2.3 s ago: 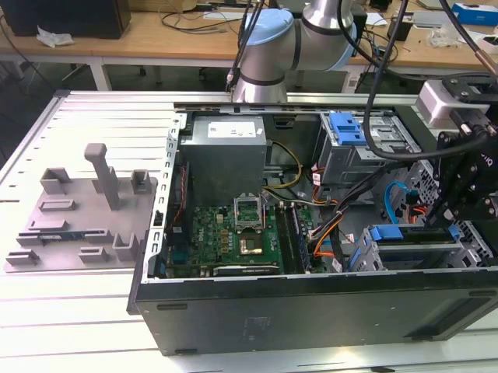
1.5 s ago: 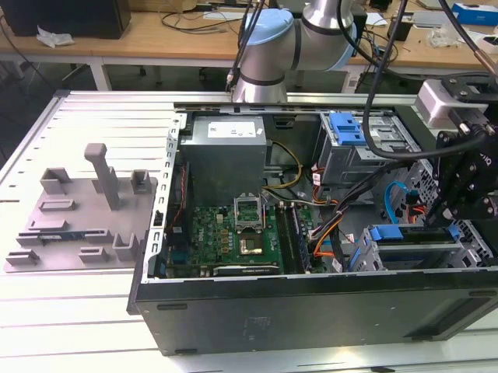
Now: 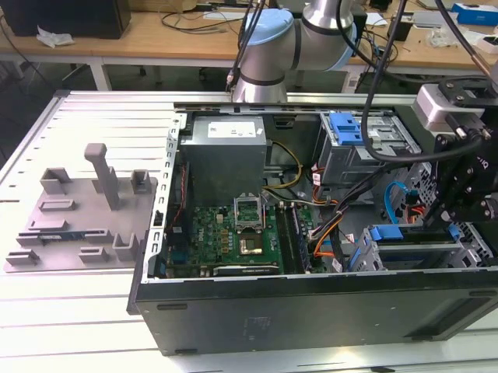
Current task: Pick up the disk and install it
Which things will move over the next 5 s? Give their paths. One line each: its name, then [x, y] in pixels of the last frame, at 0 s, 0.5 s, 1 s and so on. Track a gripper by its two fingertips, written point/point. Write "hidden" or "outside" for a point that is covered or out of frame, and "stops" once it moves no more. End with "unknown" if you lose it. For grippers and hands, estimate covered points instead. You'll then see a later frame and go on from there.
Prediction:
gripper: [435, 220]/[437, 224] [434, 221]/[436, 225] [433, 222]/[436, 226] [433, 223]/[435, 228] [432, 224]/[434, 229] [432, 224]/[434, 229] [432, 225]/[434, 229] [432, 221]/[436, 230] [440, 209]/[445, 219] [450, 197]/[455, 207] [450, 197]/[455, 206]

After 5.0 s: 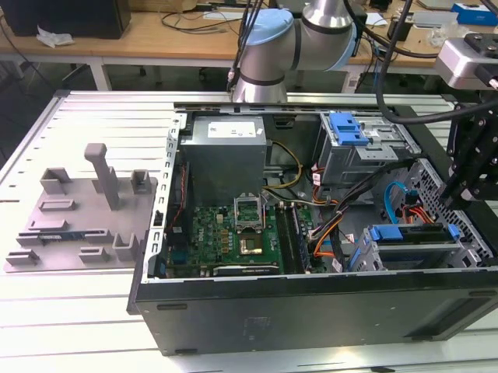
gripper: [450, 197]/[455, 206] [450, 197]/[455, 206] [450, 197]/[455, 206] [445, 189]/[450, 197] [440, 183]/[446, 191] [431, 181]/[437, 188] [425, 183]/[431, 190] [424, 185]/[430, 192] [423, 184]/[432, 194] [419, 185]/[428, 195] [416, 189]/[425, 199]

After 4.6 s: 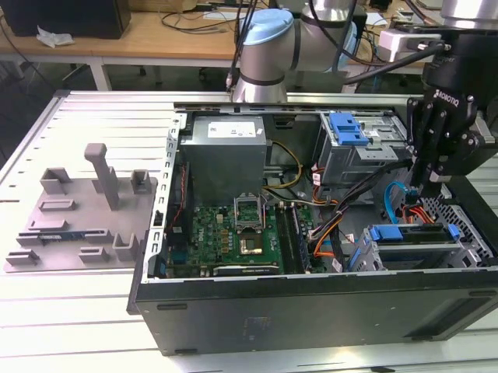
gripper: [418, 185]/[428, 195] [416, 189]/[424, 199] [412, 188]/[420, 198] [411, 189]/[420, 200] [413, 192]/[421, 202] [411, 193]/[419, 203] [411, 194]/[415, 199] [411, 195]/[413, 198] [412, 194]/[414, 197] [415, 193]/[417, 196] [417, 198]/[419, 201]

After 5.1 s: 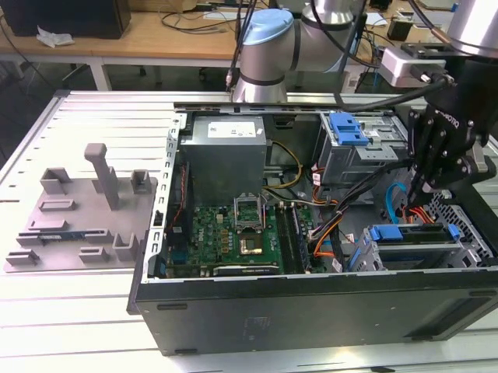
gripper: [417, 198]/[419, 201] [413, 193]/[415, 196] [410, 184]/[411, 187] [413, 189]/[415, 193] [416, 194]/[417, 199] [417, 202]/[419, 206] [420, 204]/[422, 208] [427, 209]/[429, 213] [429, 213]/[430, 217] stops

